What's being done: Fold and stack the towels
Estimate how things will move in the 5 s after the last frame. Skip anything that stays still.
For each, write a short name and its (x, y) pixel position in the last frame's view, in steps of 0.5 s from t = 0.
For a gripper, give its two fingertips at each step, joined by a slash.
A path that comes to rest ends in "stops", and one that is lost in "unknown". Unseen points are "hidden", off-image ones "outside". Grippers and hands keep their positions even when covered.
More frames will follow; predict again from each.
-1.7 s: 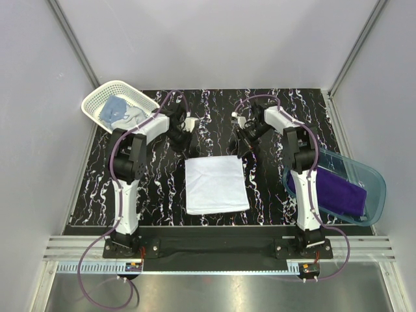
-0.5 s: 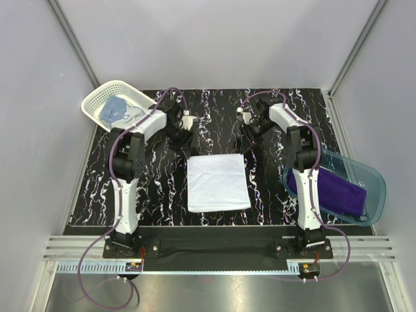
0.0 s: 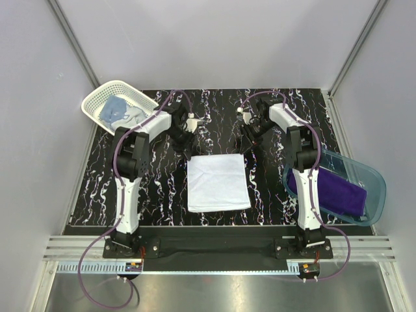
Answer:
white towel: (218, 183) (219, 174) (218, 167) (216, 164) (216, 165) (216, 165) (217, 165) (218, 161) (218, 161) (218, 166) (218, 170)
robot's left gripper: (188, 159)/(190, 159) (193, 152)/(193, 152) (192, 143)/(192, 143) (192, 137)/(192, 137) (192, 141)/(192, 141) (192, 143)/(192, 143) (192, 142)/(192, 142) (191, 136)/(191, 136) (189, 140)/(189, 140) (189, 151)/(189, 151) (190, 166)/(190, 166)
robot's right gripper: (241, 153)/(243, 153) (243, 153)/(243, 153) (247, 141)/(247, 141) (243, 132)/(247, 130) (241, 140)/(245, 140) (241, 141)/(244, 141) (242, 142)/(242, 142) (245, 135)/(245, 135) (246, 137)/(246, 137) (246, 148)/(246, 148) (246, 164)/(246, 164)

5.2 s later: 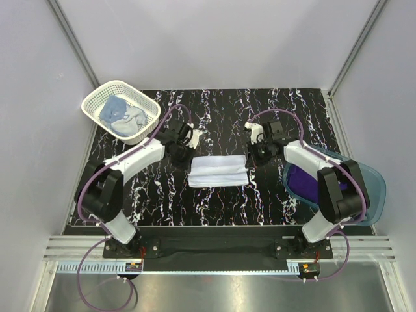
white towel: (218, 171) (218, 172) (218, 172) (219, 173) (220, 174) (219, 174) (219, 174) (224, 173) (224, 173) (221, 173) (228, 171)
robot's left gripper: (190, 171)/(190, 171) (189, 177)/(190, 177) (191, 165)/(198, 167) (192, 191)/(198, 191) (198, 170)/(207, 170) (195, 185)/(203, 184) (192, 170)/(202, 169) (187, 175)/(198, 174) (176, 150)/(189, 149) (174, 155)/(187, 155) (175, 156)/(188, 156)
robot's right gripper: (246, 166)/(246, 166) (245, 173)/(249, 172) (245, 169)/(249, 169) (241, 179)/(243, 180) (235, 170)/(238, 170) (234, 180)/(236, 181) (240, 166)/(243, 166) (242, 166)/(250, 166) (242, 172)/(254, 173) (244, 176)/(248, 176) (247, 177)/(247, 177)

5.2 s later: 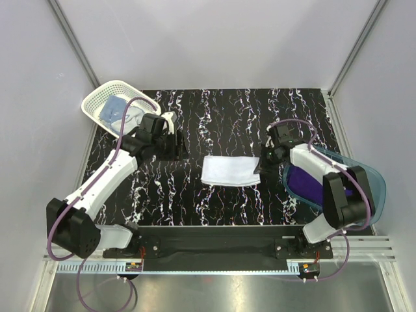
white towel: (231, 171) (263, 166) (289, 163) (302, 164) (310, 167) (314, 169) (318, 174) (322, 180) (324, 183) stops
blue bear towel: (123, 116) (123, 116) (123, 116) (123, 116) (123, 116) (123, 116) (123, 116) (123, 116) (123, 116) (123, 116) (125, 105)
robot's left gripper: (176, 157)/(188, 156) (180, 158)/(192, 158) (185, 161)/(196, 161) (186, 163)/(197, 162) (189, 164)/(200, 164) (191, 163)/(202, 163) (193, 161)/(202, 161) (193, 159)/(203, 158) (158, 121)/(171, 117) (114, 115)/(127, 109) (123, 129)/(125, 129)
robot's right gripper: (255, 173)/(255, 173) (284, 165)/(284, 165) (318, 166)/(318, 166) (329, 171)/(329, 171) (340, 175)/(340, 175) (344, 179)/(344, 179) (345, 179)/(345, 179) (340, 169)/(366, 178) (294, 126)/(315, 136) (261, 117)/(278, 124) (256, 114)/(272, 120)

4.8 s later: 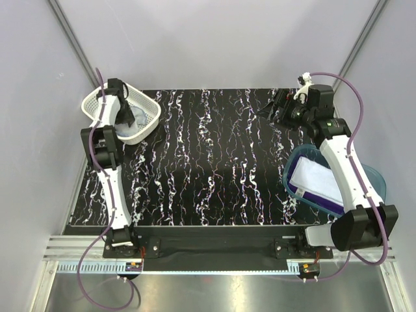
blue bear towel: (124, 117) (126, 91) (150, 103) (198, 161) (214, 181) (214, 181) (214, 181) (214, 182) (214, 183) stops
robot's left gripper: (115, 130)/(128, 126) (123, 111)/(123, 111) (169, 81)/(169, 81) (179, 165)/(189, 164) (181, 141)/(192, 139) (181, 129)/(191, 128) (186, 132)/(193, 132) (190, 132)/(194, 132) (196, 137)/(196, 137) (187, 147)/(187, 147) (187, 149)/(187, 149)
robot's right gripper: (258, 114)/(274, 120) (257, 116)/(273, 122) (262, 123)/(280, 129) (254, 134)/(272, 140) (235, 151)/(244, 153) (230, 150)/(238, 152) (228, 151)/(235, 152) (227, 154)/(236, 156) (233, 159)/(233, 159) (232, 154)/(241, 155) (232, 158)/(237, 159)

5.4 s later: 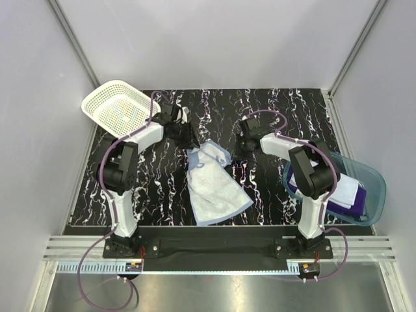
blue bear towel: (214, 185) (216, 181) (218, 164) (229, 123) (235, 138) (228, 152) (221, 151) (219, 157) (220, 165) (220, 172) (220, 175)
robot's left gripper: (195, 148)/(199, 146) (198, 144)/(198, 144) (198, 119)/(198, 119) (190, 85)/(190, 85) (195, 105)/(195, 105) (195, 105)/(195, 105) (192, 106)/(193, 106) (191, 114)/(191, 114) (194, 131)/(195, 131) (186, 162)/(188, 163) (180, 175)/(187, 175)
robot's right gripper: (233, 159)/(233, 159) (233, 159)/(233, 159) (239, 131)/(239, 131) (277, 83)/(277, 83) (288, 106)/(288, 106) (258, 102)/(258, 102) (245, 98)/(245, 98) (245, 112)/(245, 112) (251, 127)/(251, 127) (249, 163)/(249, 163) (247, 177)/(256, 178)

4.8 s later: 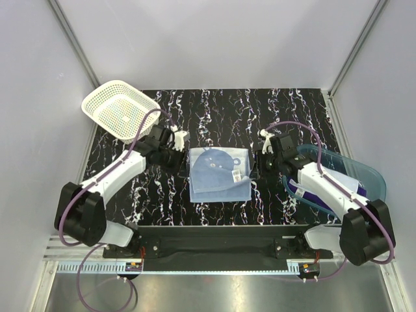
blue bear towel: (220, 175) (220, 175) (220, 175) (220, 175) (220, 175) (220, 175) (220, 175) (220, 170) (217, 160) (215, 157) (216, 163)
robot's left gripper: (182, 173)/(187, 175) (186, 179)/(192, 178) (192, 186)/(198, 184) (193, 189)/(198, 188) (193, 189)/(198, 188) (191, 189)/(197, 188) (194, 188)/(194, 188) (197, 179)/(197, 179) (188, 133)/(188, 133) (187, 171)/(187, 171) (188, 183)/(195, 181)
robot's right gripper: (250, 176)/(255, 176) (246, 178)/(253, 180) (245, 179)/(253, 182) (246, 184)/(254, 187) (246, 181)/(253, 184) (246, 181)/(252, 183) (247, 182)/(250, 184) (248, 175)/(248, 175) (241, 128)/(241, 128) (243, 151)/(243, 151) (246, 174)/(246, 174)

